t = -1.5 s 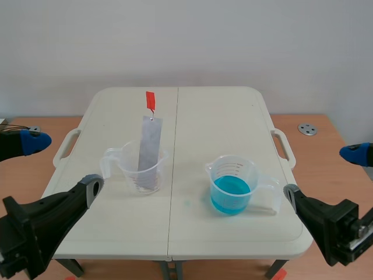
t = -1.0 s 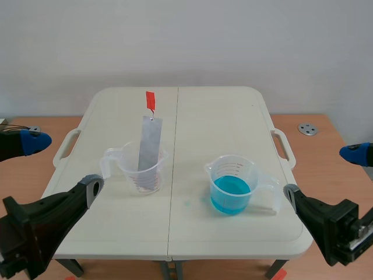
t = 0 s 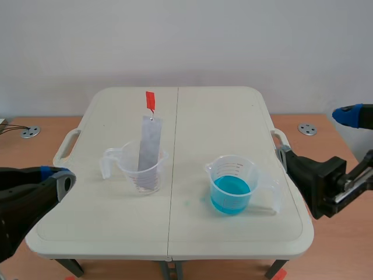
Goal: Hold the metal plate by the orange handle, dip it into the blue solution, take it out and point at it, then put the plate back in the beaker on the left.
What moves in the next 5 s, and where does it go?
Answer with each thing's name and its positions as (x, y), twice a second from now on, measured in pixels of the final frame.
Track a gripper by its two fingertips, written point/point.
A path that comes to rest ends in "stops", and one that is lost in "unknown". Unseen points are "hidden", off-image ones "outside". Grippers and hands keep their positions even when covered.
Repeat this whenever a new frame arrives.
metal plate with orange handle: (150, 148) (150, 148) (150, 148) (150, 148) (150, 148) (150, 148) (148, 148) (141, 148) (136, 146) (133, 148) (131, 134)
robot's left gripper: (69, 196)/(69, 196) (36, 266)/(36, 266) outside outside outside outside outside outside outside outside outside
robot's right gripper: (290, 144)/(344, 115) (233, 123)/(278, 100) (178, 107)/(219, 91) (147, 97)/(187, 86) (123, 95)/(165, 86) (120, 104)/(161, 95) (134, 101)/(149, 98) (141, 105)/(142, 105) (123, 103)/(123, 103) (121, 104)/(121, 104) (119, 88)/(119, 88)

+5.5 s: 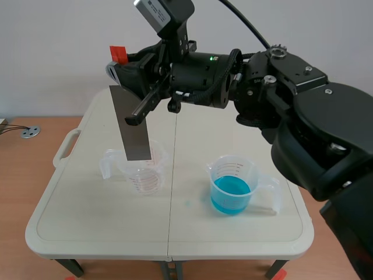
metal plate with orange handle: (131, 116) (150, 87) (187, 91) (221, 97) (241, 101) stops
robot's left gripper: outside outside outside outside (40, 176)/(40, 176) (94, 149)/(94, 149) (139, 145)/(139, 145) (175, 144)/(175, 144) (180, 152)/(180, 152) (179, 153)/(179, 153) (179, 149)/(179, 149)
robot's right gripper: (116, 63)/(116, 63) (135, 23)/(135, 23) (178, 26)/(179, 26) (235, 34)/(235, 34) (245, 38)/(245, 38) stops

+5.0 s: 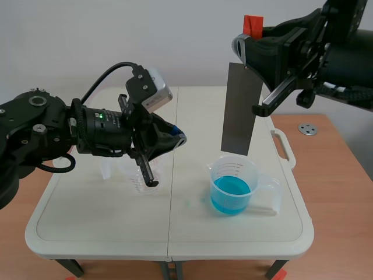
metal plate with orange handle: (242, 101) (244, 107) (243, 121) (242, 135) (241, 149) (241, 155) (240, 160) (240, 165) stops
robot's left gripper: (179, 149)/(179, 149) (98, 151)/(98, 151) (13, 215)/(13, 215) outside outside stops
robot's right gripper: (245, 39)/(245, 39) (245, 48)/(245, 47) (245, 57)/(245, 57) (249, 74)/(249, 74) (244, 104)/(244, 104) (241, 130)/(242, 130) stops

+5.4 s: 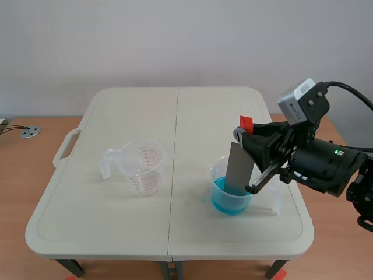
metal plate with orange handle: (240, 165) (238, 163) (234, 143) (239, 121) (246, 98) (252, 80) stops
robot's left gripper: outside outside outside (1, 262)/(1, 262) (17, 200)/(17, 200) (81, 166)/(81, 166) (123, 144)/(123, 144) (162, 140)/(162, 140) (182, 143)/(182, 143) stops
robot's right gripper: (243, 132)/(243, 132) (241, 126)/(241, 126) (236, 98)/(236, 98) (242, 69)/(242, 68) (250, 33)/(250, 33) outside outside outside stops

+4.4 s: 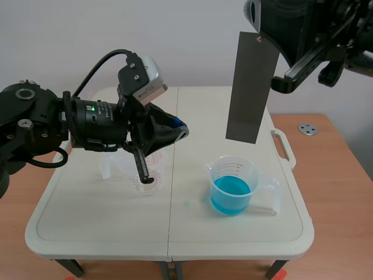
metal plate with orange handle: (252, 78) (252, 78) (252, 78) (252, 78) (253, 66) (223, 49) (189, 41) (158, 49) (143, 65) (133, 83) (126, 93)
robot's left gripper: (182, 143)/(182, 143) (182, 143)/(182, 143) (171, 135)/(171, 135) (72, 146)/(72, 146) outside outside outside outside stops
robot's right gripper: (260, 2)/(260, 1) (260, 2)/(260, 1) (260, 2)/(260, 1) (259, 2)/(260, 1) outside outside outside outside outside (114, 22)/(115, 22) (110, 36)/(110, 36)

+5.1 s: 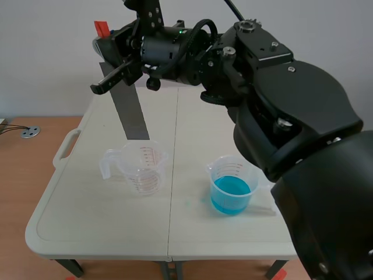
metal plate with orange handle: (125, 94) (123, 102) (126, 121) (132, 138) (138, 151) (140, 151) (146, 149) (148, 149) stops
robot's left gripper: outside outside outside outside outside outside outside outside outside/(9, 279) (20, 142)/(69, 182) (54, 144)/(103, 185)
robot's right gripper: (104, 40)/(104, 40) (102, 50)/(102, 50) (111, 73)/(111, 73) (119, 94)/(119, 94) (126, 111)/(127, 111) (126, 114)/(130, 111) (114, 126)/(146, 105) (120, 119)/(159, 99) (154, 109)/(196, 85) (192, 126)/(236, 95) (233, 163)/(280, 125)

